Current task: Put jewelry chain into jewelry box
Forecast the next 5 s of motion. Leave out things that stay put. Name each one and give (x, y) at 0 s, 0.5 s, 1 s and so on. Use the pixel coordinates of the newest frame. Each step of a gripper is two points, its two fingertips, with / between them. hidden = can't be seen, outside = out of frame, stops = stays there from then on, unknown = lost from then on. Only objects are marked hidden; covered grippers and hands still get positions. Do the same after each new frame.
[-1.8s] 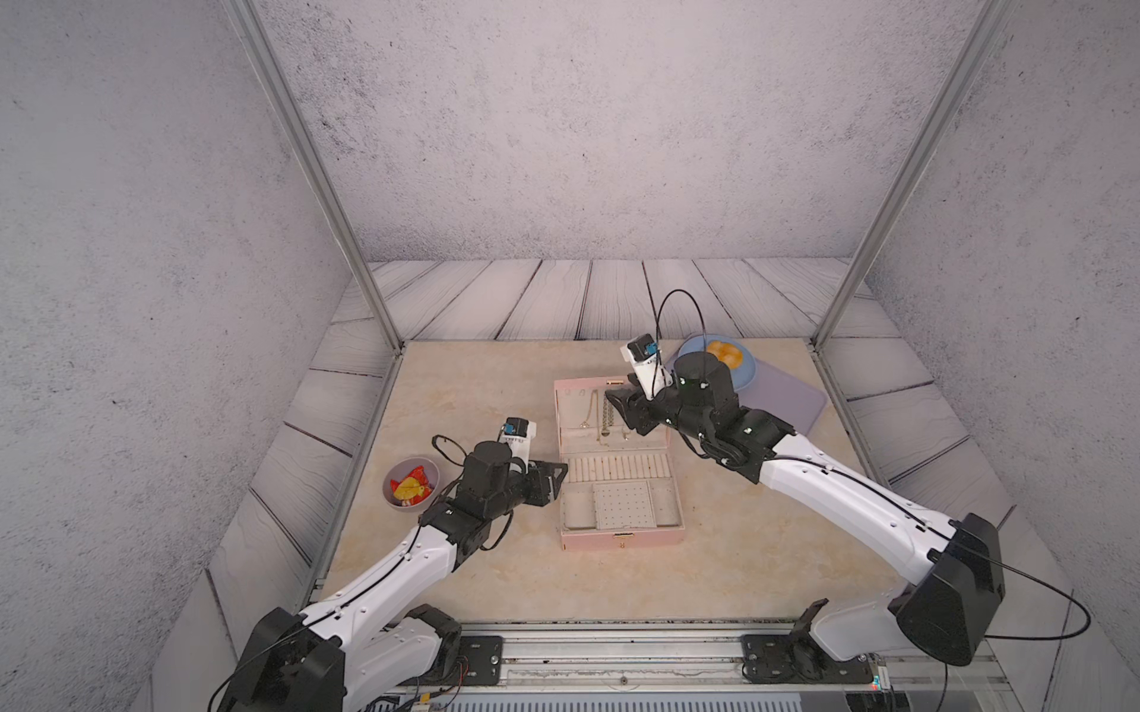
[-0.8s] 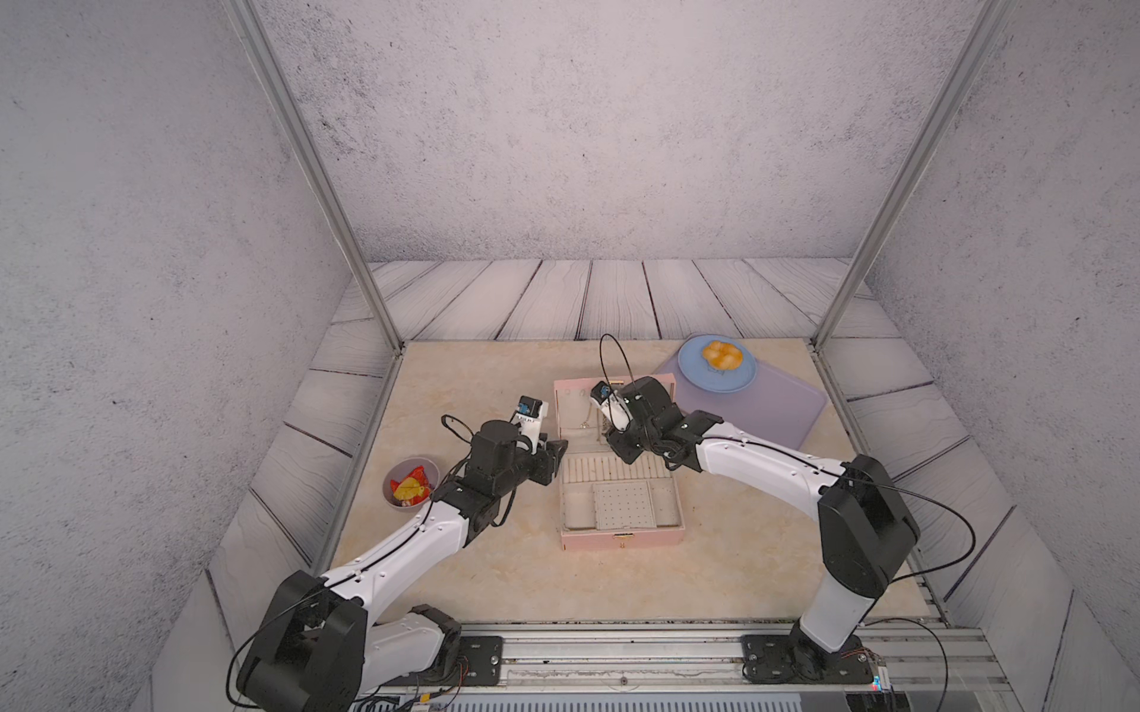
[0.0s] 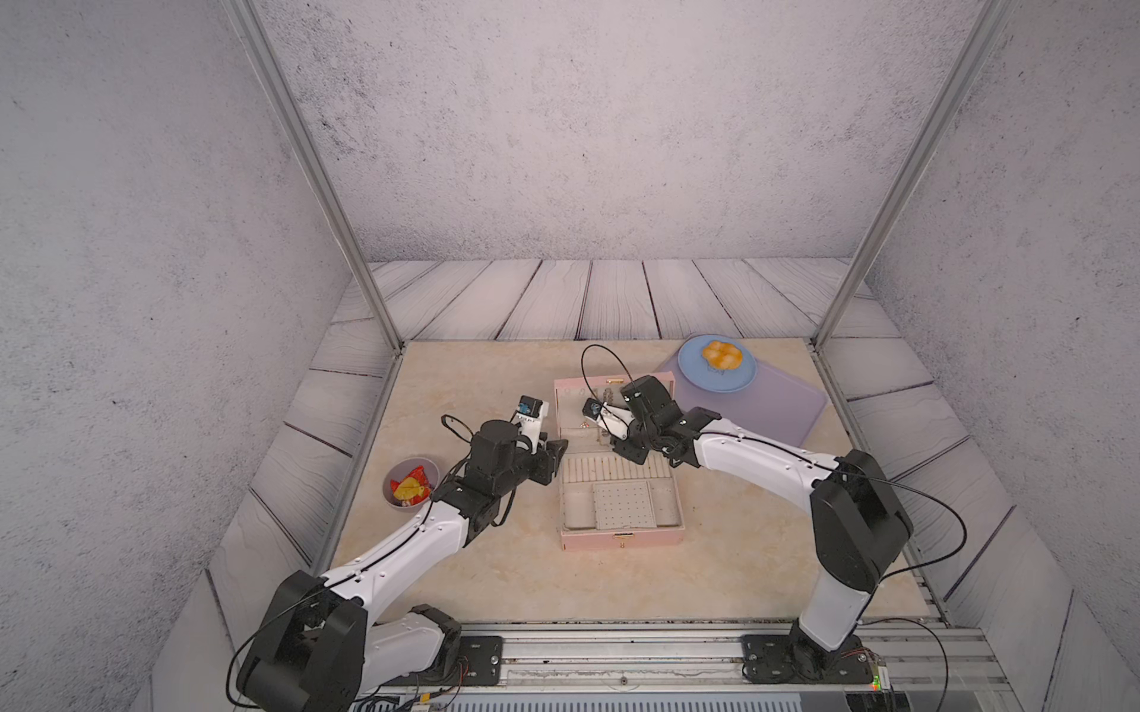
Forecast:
robot's left gripper: (546, 436)/(566, 443) (546, 436)/(566, 443) (549, 437)/(567, 441) (573, 431)/(587, 433) (577, 431)/(591, 432) (583, 419)/(595, 419) (587, 414)/(600, 414) (584, 415)/(595, 415) (594, 418)/(602, 418) (597, 420)/(598, 420) (593, 411)/(594, 411)

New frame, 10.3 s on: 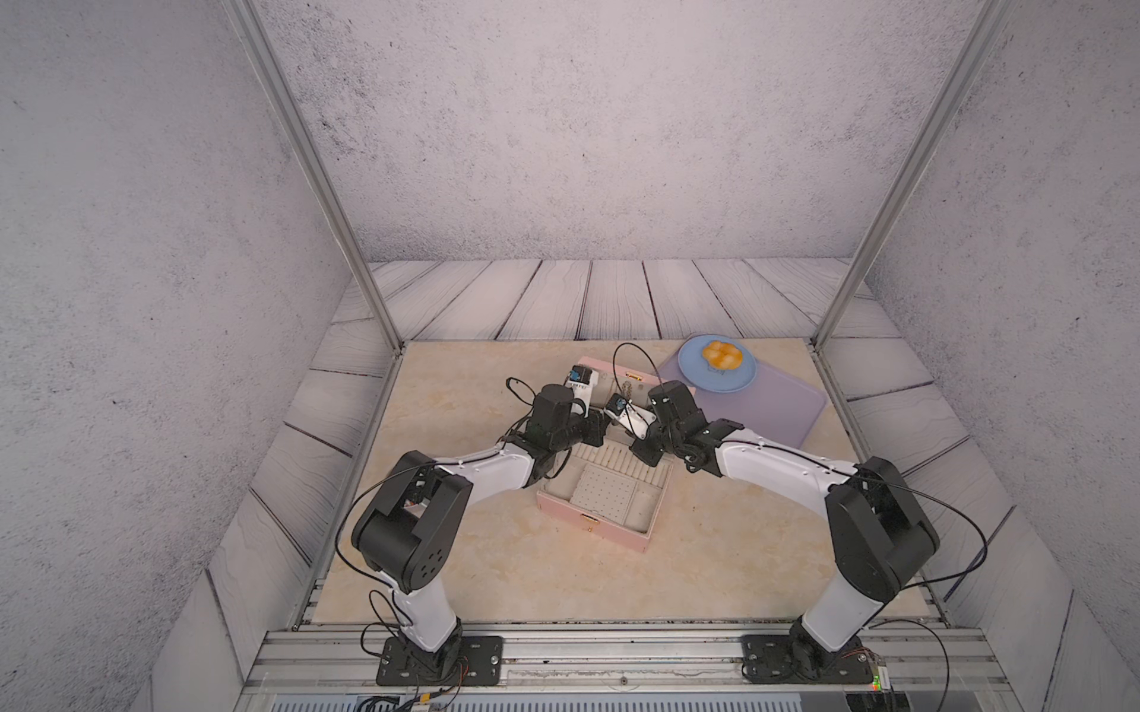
robot's left gripper: (609, 412)/(614, 413) (612, 414)/(613, 414) (611, 396)/(612, 396) (612, 393)/(613, 393) (613, 401)/(614, 401) (613, 403)/(616, 404) (611, 403)/(617, 405) (596, 407)/(603, 409) (589, 422)/(596, 424) (585, 424)/(595, 426) (566, 416)/(588, 426)
robot's right gripper: (626, 434)/(626, 434) (627, 433)/(627, 433) (627, 433)/(627, 433) (627, 433)/(627, 433) (629, 432)/(629, 432) (629, 432)/(629, 432) (629, 432)/(629, 432) (631, 434)/(631, 434) (632, 436)/(632, 436) (628, 424)/(635, 414) (651, 430)/(682, 397)

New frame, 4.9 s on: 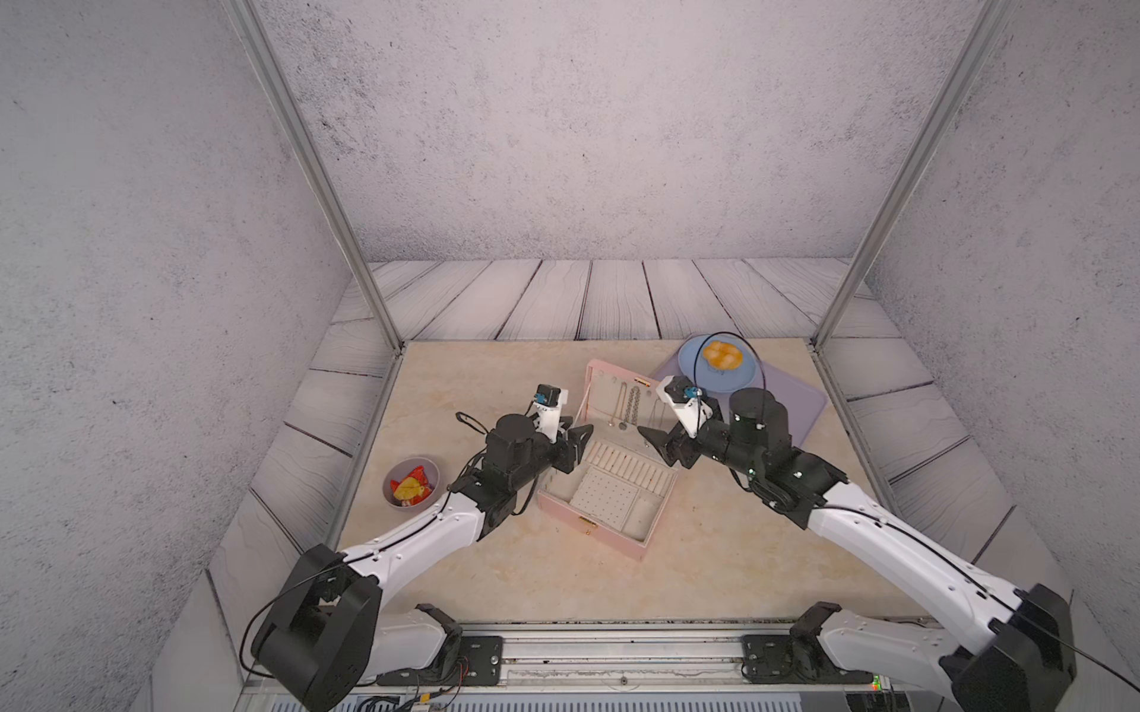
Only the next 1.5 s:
robot's left gripper: (571, 420)/(591, 428) (508, 412)/(535, 417) (411, 433)/(456, 422) (445, 440)/(486, 440)
robot's right gripper: (639, 429)/(664, 399) (701, 402)/(748, 384) (774, 434)/(817, 447) (754, 442)/(795, 447)

